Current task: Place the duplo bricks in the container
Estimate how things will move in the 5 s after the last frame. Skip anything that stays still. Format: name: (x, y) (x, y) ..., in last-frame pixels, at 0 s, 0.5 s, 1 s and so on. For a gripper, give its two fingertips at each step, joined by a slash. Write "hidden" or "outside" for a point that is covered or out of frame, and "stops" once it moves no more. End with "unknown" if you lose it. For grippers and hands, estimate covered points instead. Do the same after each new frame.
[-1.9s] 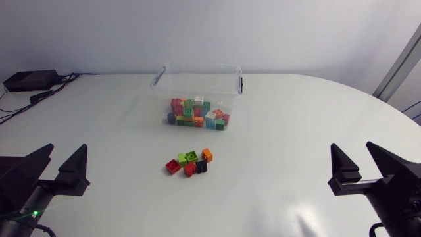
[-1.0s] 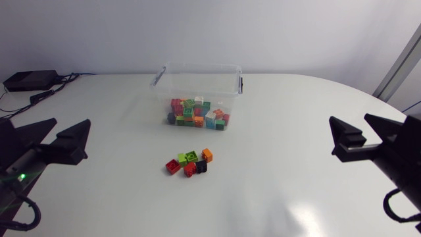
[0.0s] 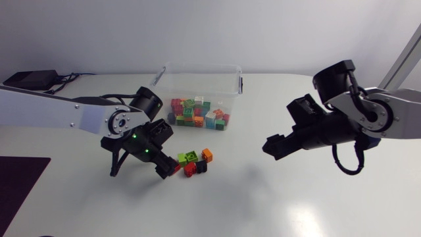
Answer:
red duplo brick: (172, 167) hidden hidden (160, 130) (155, 96) (168, 76) hidden hidden hidden (199, 115) (199, 115)
orange duplo brick: (207, 155) (207, 155) (207, 155) (207, 156) (208, 156) (215, 148) (225, 110) (225, 95) (215, 102) (197, 109) (191, 110)
robot's left gripper: (157, 159)/(173, 175) (166, 163)/(177, 174) (168, 164)/(174, 170) (157, 133)/(163, 139) (152, 101)/(159, 105) (166, 79)/(174, 83) (175, 68)/(185, 71) (156, 69)/(178, 79) (161, 118)/(175, 138) (173, 142)/(181, 165) (178, 149)/(183, 170)
robot's right gripper: (261, 153)/(285, 144) (236, 164)/(257, 150) (213, 159)/(232, 146) (202, 159)/(219, 149) (202, 161)/(210, 155) (211, 152)/(216, 149) (225, 113)/(231, 111) (217, 71)/(223, 70) (213, 65)/(219, 63) (214, 66)/(239, 60) (220, 111)/(246, 101)

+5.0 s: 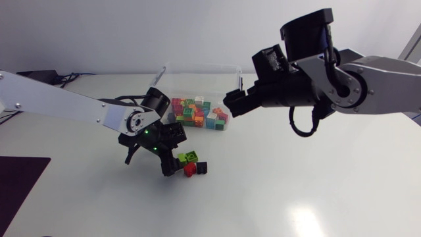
lime green duplo brick: (182, 159) (183, 159) (167, 144) (152, 130) (147, 118) (145, 107) (143, 100) hidden hidden (180, 112) (180, 112)
black duplo brick: (202, 168) (202, 168) (202, 168) (203, 167) (211, 166) (221, 164) (231, 154) (239, 130) (243, 101) hidden (216, 112)
robot's left gripper: (177, 150)/(182, 172) (184, 155)/(186, 164) (167, 139)/(170, 147) (155, 130)/(159, 139) (150, 113)/(155, 123) (150, 108)/(155, 118) (153, 94)/(159, 104) (167, 73)/(175, 80) (177, 67)/(185, 70) (156, 62)/(179, 72) (170, 123)/(187, 144)
robot's right gripper: (221, 105)/(247, 95) (214, 158)/(236, 146) (198, 170)/(222, 159) (196, 172)/(220, 161) (205, 168)/(220, 162) (217, 163)/(227, 160) (224, 169)/(232, 164) (236, 144)/(241, 141) (226, 98)/(232, 96) (219, 73)/(225, 71) (212, 76)/(222, 73)

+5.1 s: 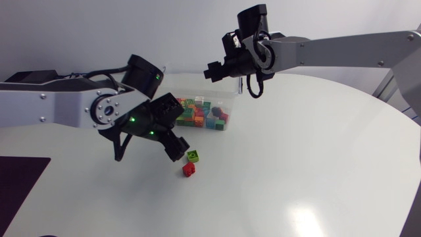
black duplo brick: (216, 112) (204, 110) (199, 109) (199, 109) hidden hidden hidden (199, 109) (199, 109) (205, 113) (204, 113)
red duplo brick: (189, 170) hidden hidden (166, 137) (157, 113) (150, 85) (160, 75) (169, 65) (193, 95) (198, 105) (198, 105)
lime green duplo brick: (193, 156) (193, 156) (193, 156) (193, 156) (193, 156) (196, 152) (205, 141) (214, 131) (234, 92) (226, 63) hidden
robot's left gripper: (172, 129)/(189, 151) (177, 161)/(188, 181) (185, 165)/(192, 177) (168, 161)/(173, 165) (147, 124)/(153, 128) (143, 83)/(149, 86) (147, 75)/(153, 77) (169, 73)/(175, 75) (171, 70)/(190, 76) (147, 76)/(171, 85) (130, 96)/(154, 108)
robot's right gripper: (209, 75)/(224, 72) (219, 75)/(244, 68) (228, 103)/(254, 94) (218, 138)/(242, 127) (190, 162)/(212, 150) (185, 159)/(203, 151) (190, 160)/(197, 157) (209, 135)/(218, 132) (227, 96)/(237, 95) (219, 66)/(228, 65) (202, 77)/(214, 74)

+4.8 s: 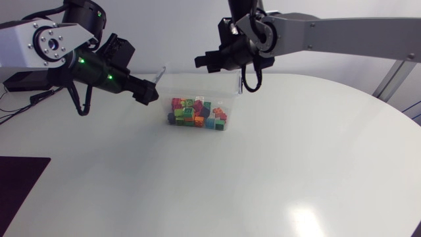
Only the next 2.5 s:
robot's left gripper: (136, 90)/(160, 101) (118, 106)/(143, 119) (92, 119)/(119, 134) (62, 130)/(96, 148) (24, 136)/(68, 149) (33, 138)/(75, 146)
robot's right gripper: (208, 70)/(217, 69) (201, 77)/(223, 71) (247, 61)/(276, 55) (321, 84)/(362, 76) (360, 118)/(410, 111) (347, 137)/(392, 132)

